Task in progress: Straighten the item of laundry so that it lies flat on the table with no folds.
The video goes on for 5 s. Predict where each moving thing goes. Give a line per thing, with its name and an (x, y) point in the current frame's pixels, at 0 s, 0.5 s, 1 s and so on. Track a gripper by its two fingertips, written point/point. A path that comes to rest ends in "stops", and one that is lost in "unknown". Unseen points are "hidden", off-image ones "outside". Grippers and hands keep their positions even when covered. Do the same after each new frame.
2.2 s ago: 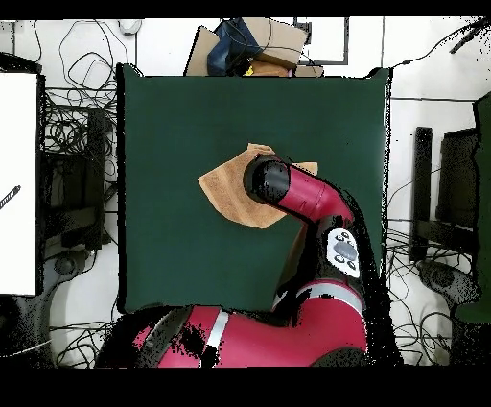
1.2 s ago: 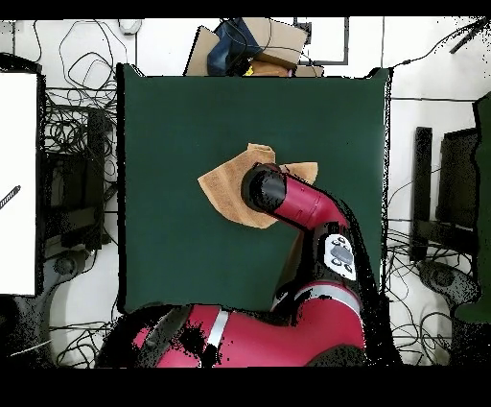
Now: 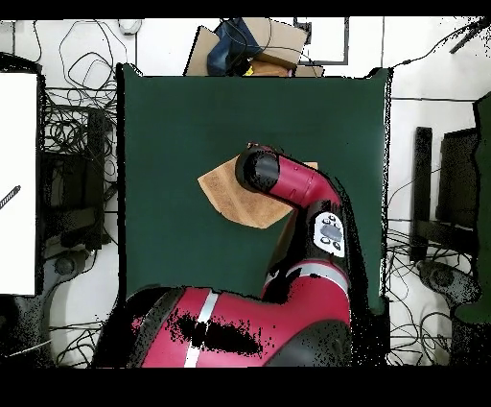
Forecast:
gripper: (265, 151)/(279, 155) (266, 140)/(280, 144) (266, 137)/(280, 141) (265, 142)/(278, 146) (257, 148)/(271, 151) (258, 148)/(266, 150) (262, 149)/(262, 149) stops

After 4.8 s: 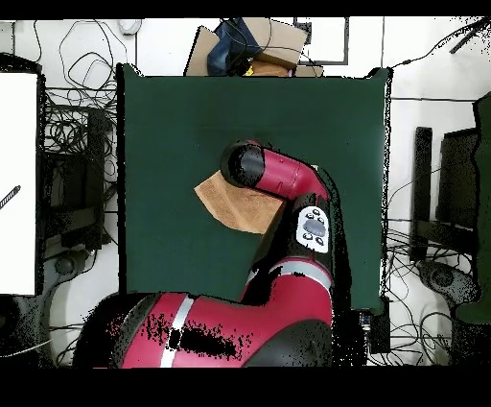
tan towel: (252, 191) (250, 193) (249, 197) (249, 199) (250, 199) (249, 200) (248, 200) (245, 200) (243, 200) (244, 202) (245, 203)
gripper: (261, 148)/(261, 148) (256, 151)/(256, 151) (245, 156)/(245, 156) (245, 160)/(245, 160) (248, 161)/(248, 161) (248, 163)/(248, 163) (242, 166)/(242, 166) (237, 170)/(237, 170) (235, 172)/(235, 172) (237, 178)/(237, 178) (233, 180)/(247, 184)

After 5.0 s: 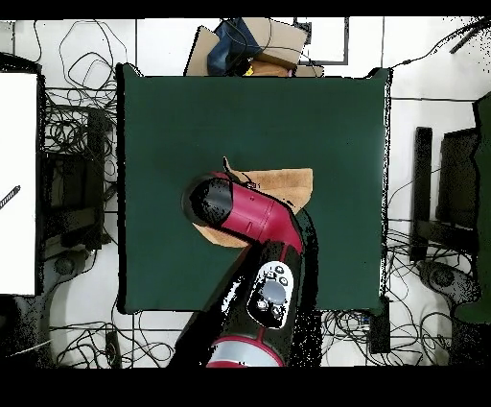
tan towel: (245, 203) (245, 203) (247, 204) (249, 207) (249, 207) (249, 207) (249, 207) (249, 207) (248, 209) (250, 210) (254, 212)
gripper: (233, 180)/(248, 185) (232, 181)/(248, 185) (239, 181)/(254, 186) (248, 188)/(261, 193) (248, 186)/(258, 190) (252, 187)/(252, 187) (252, 187)/(252, 187) (251, 188)/(251, 188) (247, 190)/(248, 190) (251, 192)/(252, 192) (259, 195)/(260, 195)

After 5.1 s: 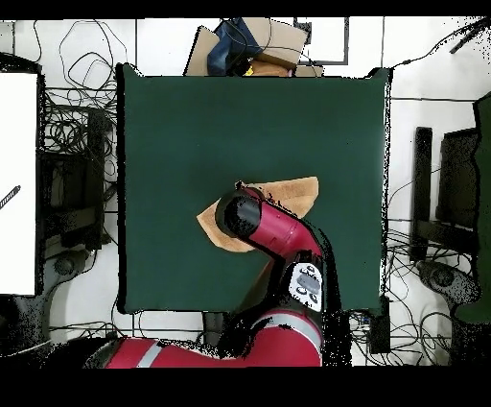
tan towel: (255, 213) (254, 215) (254, 215) (253, 217) (250, 221) (250, 222) (251, 222) (254, 222) (257, 222) (255, 221) (248, 219)
gripper: (260, 197)/(260, 197) (259, 200)/(259, 201) (258, 200)/(258, 200) (257, 206)/(258, 206) (251, 212)/(251, 212) (248, 210)/(256, 213) (246, 208)/(260, 214) (255, 210)/(268, 216) (266, 207)/(279, 214) (260, 203)/(273, 209) (239, 195)/(252, 200)

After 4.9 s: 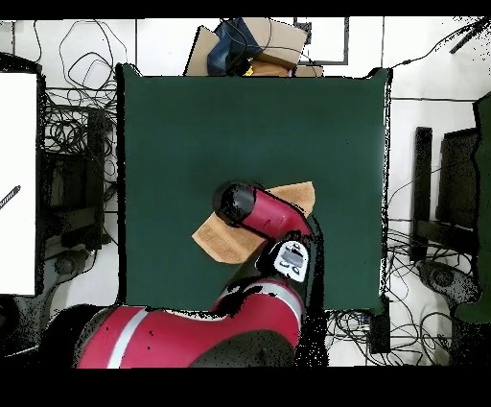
gripper: (247, 198)/(260, 203) (230, 194)/(243, 198) (221, 191)/(235, 195) (225, 185)/(239, 190) (236, 182)/(251, 188) (256, 192)/(269, 199) (259, 194)/(271, 201) (263, 195)/(263, 195) stops

